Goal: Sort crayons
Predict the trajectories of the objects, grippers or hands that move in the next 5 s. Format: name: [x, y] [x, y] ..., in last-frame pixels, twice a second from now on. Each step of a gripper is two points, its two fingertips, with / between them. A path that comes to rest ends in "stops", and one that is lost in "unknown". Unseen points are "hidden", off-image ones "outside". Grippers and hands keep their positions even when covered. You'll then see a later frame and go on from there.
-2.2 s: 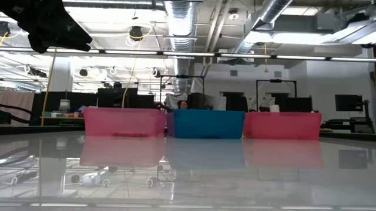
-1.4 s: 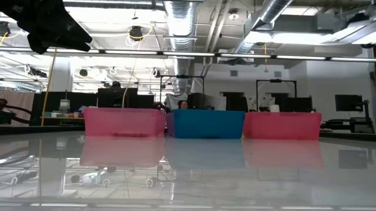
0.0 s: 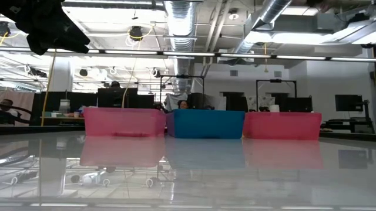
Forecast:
red crayon: [317, 5] [302, 51] [295, 79] [286, 98] hidden hidden hidden hidden hidden hidden hidden
robot's right gripper: [313, 1]/[313, 1] [306, 49]/[306, 49] [298, 76]/[298, 76] [284, 94]/[284, 94] [282, 114]/[282, 114] [280, 126]/[282, 126] [268, 95]/[272, 97] [272, 31]/[272, 41] outside/[303, 18] outside outside

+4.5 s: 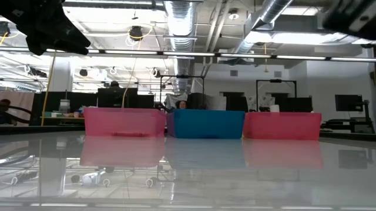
purple crayon: hidden hidden hidden hidden hidden hidden [354, 77] hidden hidden [267, 43] [247, 62]
robot's left gripper: [89, 47]/[90, 41] [88, 48]/[89, 42] [87, 50]/[88, 43] [85, 52]/[85, 44] [83, 53]/[84, 45] [83, 53]/[84, 45] [83, 53]/[83, 45] [83, 53]/[83, 45] [86, 51]/[86, 44] [88, 49]/[89, 43] [95, 53]/[97, 49]
robot's right gripper: outside outside outside outside outside outside outside outside [273, 1]/[273, 1] [275, 41]/[275, 41] [256, 63]/[256, 63]

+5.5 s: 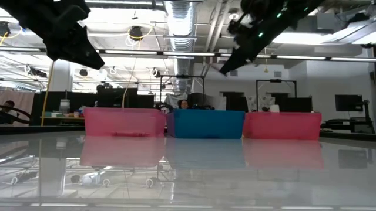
robot's right gripper: [224, 70]/[224, 70] [213, 113]/[213, 113] [214, 124]/[214, 124] [212, 124]/[214, 123] [202, 105]/[204, 105] [264, 83]/[267, 82] outside outside outside outside outside

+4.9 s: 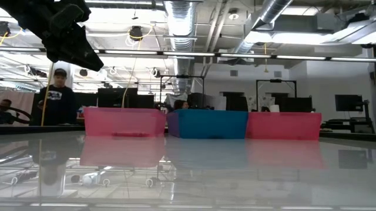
dark crayon: hidden hidden hidden hidden hidden hidden hidden hidden hidden [361, 148] [318, 135]
robot's right gripper: outside outside outside outside outside outside outside outside outside outside [263, 126]/[263, 126]

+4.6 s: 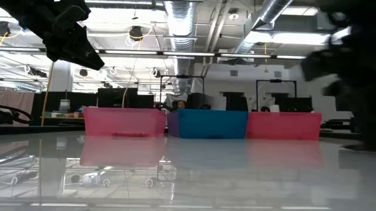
dark crayon: [361, 148] [308, 132] [255, 116] [202, 101] hidden hidden hidden hidden hidden hidden hidden
robot's left gripper: [101, 65]/[104, 63] [101, 65]/[104, 63] [100, 66]/[103, 63] [100, 66]/[103, 63] [100, 66]/[103, 63] [101, 65]/[104, 63] [97, 71]/[98, 67] [108, 21]/[104, 11] [91, 8]/outside [83, 29]/[75, 17] [77, 34]/[66, 22]
robot's right gripper: outside [240, 117]/[240, 117] [193, 78]/[193, 78] [203, 97]/[203, 97] [208, 114]/[210, 114] [196, 81]/[200, 83] [230, 17]/[232, 22] outside outside/[301, 1] [302, 10]/[299, 18] [289, 52]/[287, 57]

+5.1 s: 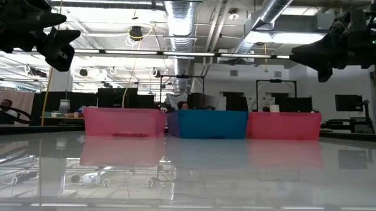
robot's left gripper: [77, 34]/[66, 22] [81, 51]/[74, 39] [81, 51]/[74, 39] [81, 51]/[74, 39] [81, 51]/[74, 39] [82, 51]/[75, 40] [88, 56]/[84, 45] [90, 62]/[87, 51] stops

